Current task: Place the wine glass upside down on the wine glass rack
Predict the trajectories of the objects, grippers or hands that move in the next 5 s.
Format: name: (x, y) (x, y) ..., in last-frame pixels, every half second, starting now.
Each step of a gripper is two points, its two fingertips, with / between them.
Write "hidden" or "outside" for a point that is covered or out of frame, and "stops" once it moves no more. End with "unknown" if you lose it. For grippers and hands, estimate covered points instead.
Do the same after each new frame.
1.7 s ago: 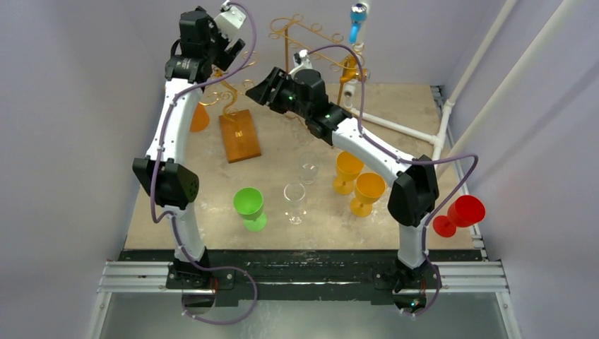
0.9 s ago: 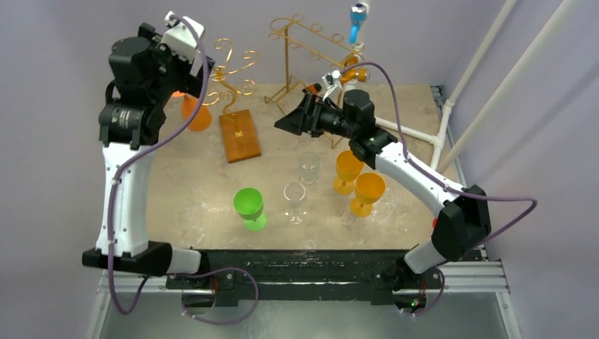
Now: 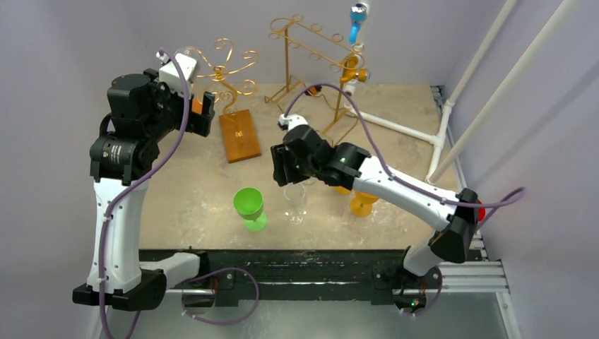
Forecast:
clear wine glass: (295, 201) (295, 201) (295, 201) (295, 201) (295, 200) (293, 187) (277, 144) (262, 120) (256, 123) (254, 130) (248, 126)
robot's left gripper: (178, 97)/(214, 111) (179, 106)/(214, 120) (178, 106)/(213, 122) (177, 106)/(212, 121) (175, 101)/(211, 117) (174, 98)/(210, 114) (177, 92)/(213, 109) (208, 120)/(233, 137) (216, 126)/(239, 142) (230, 132)/(232, 133) (210, 102)/(214, 105)
robot's right gripper: (275, 176)/(291, 170) (279, 185)/(290, 180) (280, 191)/(291, 186) (281, 194)/(286, 192) (277, 192)/(280, 190) (283, 188)/(284, 188) (265, 115)/(266, 115) (261, 113)/(262, 113) (263, 111)/(264, 111) (263, 136)/(264, 135) (258, 145)/(272, 135)

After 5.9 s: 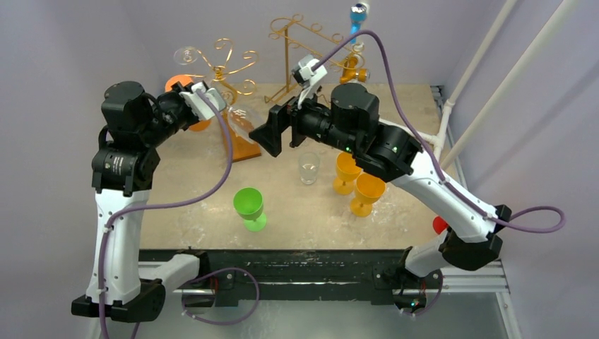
clear wine glass: (238, 118) (239, 119) (239, 121) (240, 120) (241, 118) (241, 115) (234, 113) (230, 111) (230, 113) (228, 115) (223, 115)
robot's left gripper: (202, 87)/(204, 91) (211, 89)/(213, 92) (216, 93)/(217, 97) (217, 91)/(218, 94) (202, 69)/(224, 107) (175, 61)/(210, 82) (147, 44)/(190, 59) (147, 45)/(190, 59) (149, 47)/(191, 62) stops
robot's right gripper: (250, 132)/(275, 111) (240, 150)/(254, 122) (242, 145)/(256, 117) (236, 150)/(247, 129) (240, 147)/(251, 128) (235, 146)/(250, 133) (222, 127)/(237, 115) (222, 133)/(237, 122) (218, 132)/(236, 123) (215, 134)/(234, 125) (210, 128)/(229, 118)

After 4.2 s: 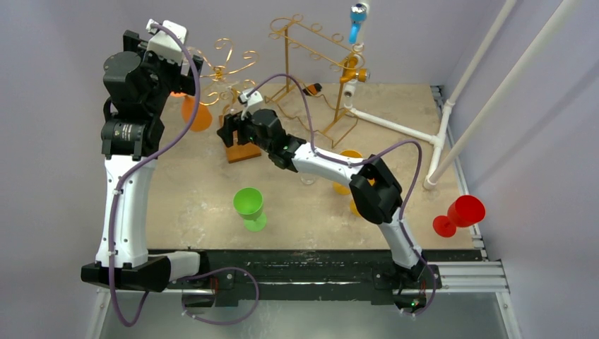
robot's left gripper: (151, 49)/(192, 64) (151, 50)/(192, 66) (151, 50)/(192, 66) (152, 51)/(193, 67) (152, 51)/(193, 67) (153, 53)/(193, 69) (153, 53)/(193, 69) (153, 53)/(193, 69) (153, 53)/(193, 69) (153, 53)/(193, 69) (162, 63)/(199, 80)
robot's right gripper: (218, 132)/(236, 124) (213, 134)/(232, 124) (207, 131)/(226, 120) (208, 136)/(226, 124) (211, 136)/(228, 123) (215, 140)/(232, 124) (215, 136)/(233, 122) (215, 136)/(233, 124) (214, 137)/(232, 125) (217, 139)/(239, 125) (229, 142)/(251, 126)

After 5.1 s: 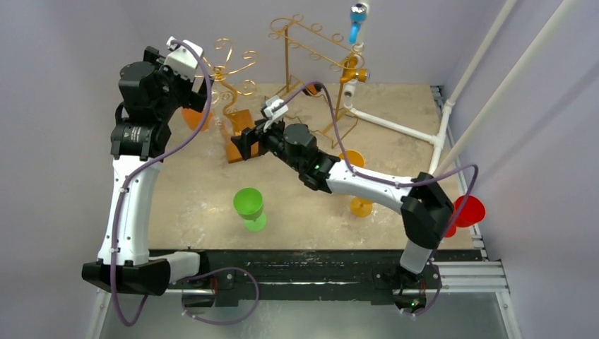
yellow plastic wine glass: (347, 171) (347, 171) (347, 171) (347, 171) (347, 171) (347, 171) (348, 165) (333, 141) (288, 101) (267, 96) (251, 103)
robot's left gripper: (168, 67)/(203, 85) (186, 70)/(217, 89) (195, 75)/(223, 90) (199, 96)/(218, 107) (204, 93)/(215, 99) (198, 91)/(220, 105) (192, 87)/(220, 104) (203, 92)/(228, 110) (218, 88)/(240, 104) (230, 97)/(236, 101) (216, 75)/(217, 76)
robot's right gripper: (232, 137)/(255, 122) (265, 90)/(286, 85) (281, 124)/(299, 119) (296, 151)/(310, 146) (287, 113)/(302, 109) (330, 155)/(344, 152) (338, 164)/(340, 163) (334, 127)/(335, 127) (302, 84)/(302, 84) (270, 95)/(271, 95) (271, 125)/(290, 110)

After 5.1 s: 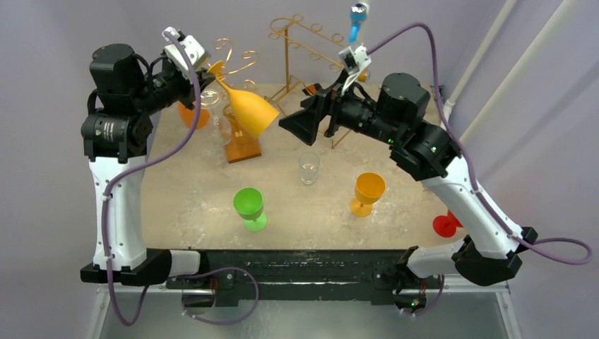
yellow plastic wine glass: (246, 106) (245, 122) (243, 127) (251, 108) (270, 85) (268, 90) (264, 95) (258, 96) (252, 98) stops
robot's left gripper: (213, 73)/(214, 74) (215, 84)/(216, 86) (222, 88)/(223, 90) (210, 64)/(233, 103) (187, 44)/(223, 77) (188, 49)/(223, 76) (186, 49)/(222, 77) (184, 48)/(220, 76) (181, 56)/(215, 80) (186, 69)/(211, 85) (190, 75)/(203, 83)
robot's right gripper: (281, 118)/(302, 101) (251, 128)/(265, 107) (243, 148)/(248, 129) (247, 134)/(251, 125) (262, 114)/(275, 104) (263, 122)/(277, 113) (258, 118)/(273, 110) (246, 120)/(260, 110) stops

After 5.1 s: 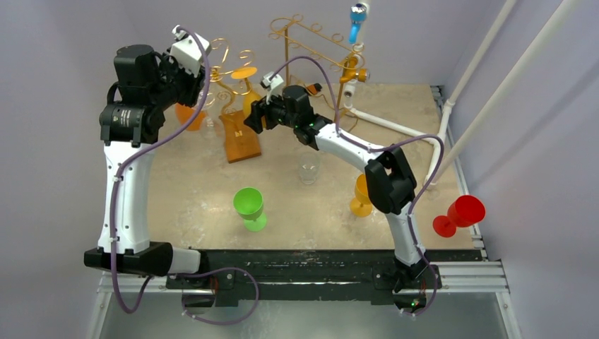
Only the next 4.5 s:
robot's left gripper: (191, 75)/(203, 83) (194, 79)/(203, 85) (194, 80)/(200, 84) (200, 81)/(204, 84) stops
robot's right gripper: (246, 121)/(259, 111) (250, 117)/(265, 108) (250, 116)/(264, 106) (253, 119)/(267, 109) (250, 110)/(264, 99) (250, 114)/(264, 103) (247, 115)/(261, 103) (247, 116)/(259, 103) stops

